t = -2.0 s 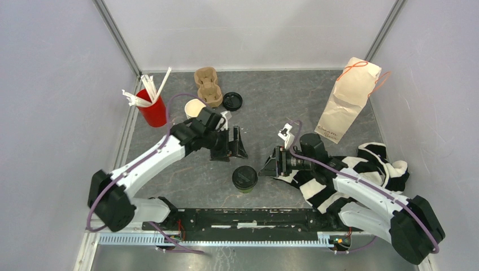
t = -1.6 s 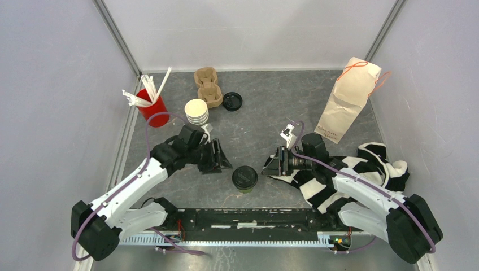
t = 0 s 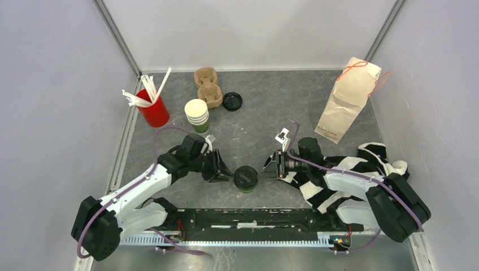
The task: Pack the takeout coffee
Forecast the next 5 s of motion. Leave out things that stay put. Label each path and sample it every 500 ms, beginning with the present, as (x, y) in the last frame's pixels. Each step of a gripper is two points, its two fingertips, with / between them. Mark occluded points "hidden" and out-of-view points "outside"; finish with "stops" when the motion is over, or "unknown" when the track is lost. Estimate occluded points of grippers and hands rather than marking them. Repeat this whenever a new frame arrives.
green paper cup: (196, 112) (196, 112) (196, 112) (196, 112) (197, 113) (199, 114) (197, 112) (189, 104) (187, 106) (184, 111) (184, 103)
stack of paper cups: (198, 117) (198, 117) (198, 117) (198, 117) (199, 118) (201, 120) (198, 118) (190, 111) (188, 113) stops
robot's left gripper: (229, 180)/(233, 178) (223, 172)/(232, 169) (217, 167)/(233, 161) (200, 112)/(220, 108) (204, 110)/(213, 109) (207, 107)/(210, 107) (207, 107)/(207, 107) (195, 96)/(195, 96) (194, 101)/(194, 101) (191, 105)/(191, 105) (188, 90)/(188, 90)
robot's right gripper: (258, 179)/(261, 178) (259, 175)/(264, 173) (269, 182)/(278, 176) (271, 170)/(282, 163) (269, 142)/(280, 132) (273, 142)/(285, 133) (273, 143)/(284, 134) (272, 143)/(284, 134) (273, 143)/(284, 135) (269, 143)/(281, 135) (256, 134)/(268, 127)

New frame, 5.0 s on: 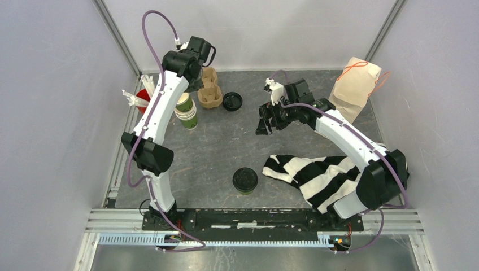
green paper cup: (184, 103) (224, 134) (242, 153) stops
robot's left gripper: (188, 90)/(188, 90) (229, 119)/(229, 119) (252, 147)/(252, 147) (250, 147)/(259, 151) (218, 105)/(233, 104) (223, 100)/(231, 98) (221, 104)/(225, 102) (222, 103)/(224, 102) (223, 103)/(223, 103) (223, 103)/(223, 103) (225, 98)/(225, 98)
robot's right gripper: (256, 132)/(269, 125) (270, 143)/(284, 134) (287, 160)/(303, 151) (289, 161)/(305, 153) (281, 156)/(298, 149) (281, 141)/(299, 132) (287, 140)/(305, 129) stops

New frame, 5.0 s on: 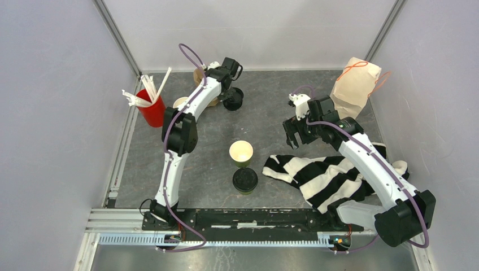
black cup lid: (234, 97) (249, 80) (251, 89) (253, 95) (254, 96) (254, 97) (253, 98) (250, 116) (241, 148) stops
robot's left gripper: (225, 98)/(225, 98) (242, 84)/(242, 84) (246, 95)/(246, 95) (249, 101)/(249, 101) (250, 102)/(250, 102) (251, 103)/(251, 103) (250, 106)/(250, 103) (219, 133)/(226, 121) (198, 138)/(213, 129) (181, 134)/(198, 125) (182, 133)/(200, 126)
robot's right gripper: (288, 142)/(304, 132) (277, 141)/(293, 132) (267, 109)/(272, 100) (260, 101)/(260, 94) (256, 101)/(256, 95) (255, 101)/(254, 95) (254, 101)/(254, 96) (254, 121)/(262, 115) (235, 155)/(248, 142) stops

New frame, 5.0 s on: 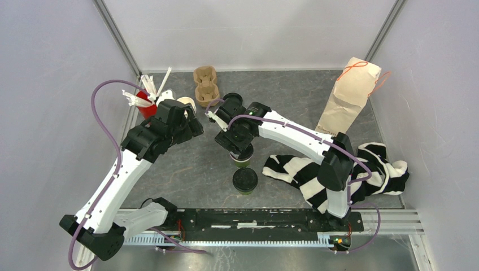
robot's left gripper: (182, 134)/(200, 126) (181, 132)/(199, 125) (180, 131)/(199, 124) (195, 133)/(213, 128) (222, 150)/(233, 146) (227, 152)/(236, 148) (227, 151)/(237, 146) (228, 152)/(236, 148) (228, 154)/(235, 151) (223, 150)/(228, 147) (224, 156)/(229, 154)
robot's right gripper: (235, 155)/(247, 140) (235, 156)/(247, 142) (234, 157)/(248, 141) (253, 151)/(267, 142) (249, 149)/(256, 147) (246, 144)/(252, 143) (246, 143)/(252, 144) (249, 147)/(255, 147) (250, 151)/(256, 151) stops

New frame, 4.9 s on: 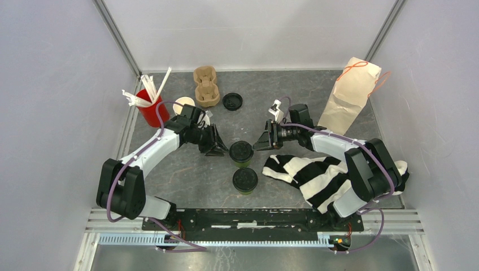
robot's left gripper: (224, 154)/(228, 152) (224, 157)/(229, 154) (223, 151)/(228, 148) (224, 150)/(229, 147) (224, 151)/(229, 148) (223, 151)/(228, 149) (221, 150)/(226, 148) (221, 145)/(231, 141) (230, 143)/(237, 140) (230, 149)/(239, 146) (226, 147)/(231, 145)
robot's right gripper: (252, 148)/(257, 149) (251, 152)/(255, 153) (251, 151)/(255, 153) (252, 149)/(256, 151) (251, 148)/(255, 149) (253, 150)/(257, 151) (251, 146)/(255, 146) (250, 146)/(255, 147) (249, 142)/(252, 143) (248, 138)/(253, 139) (256, 146)/(260, 148)

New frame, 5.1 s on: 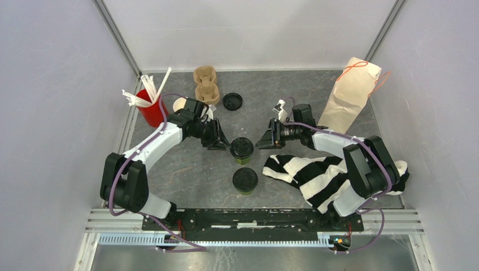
robot's left gripper: (226, 148)/(230, 146) (226, 152)/(229, 150) (225, 153)/(230, 150) (225, 153)/(229, 152) (227, 154)/(230, 153) (227, 151)/(230, 150) (223, 145)/(229, 142) (217, 138)/(229, 133) (201, 124)/(216, 117) (201, 108)/(218, 101) (214, 95)/(226, 92)
robot's right gripper: (256, 146)/(259, 147) (253, 146)/(257, 148) (252, 145)/(255, 147) (251, 146)/(254, 148) (253, 150)/(256, 150) (253, 149)/(256, 149) (252, 145)/(257, 146) (268, 154)/(278, 149) (284, 161)/(297, 153) (277, 138)/(292, 130) (272, 122)/(287, 115)

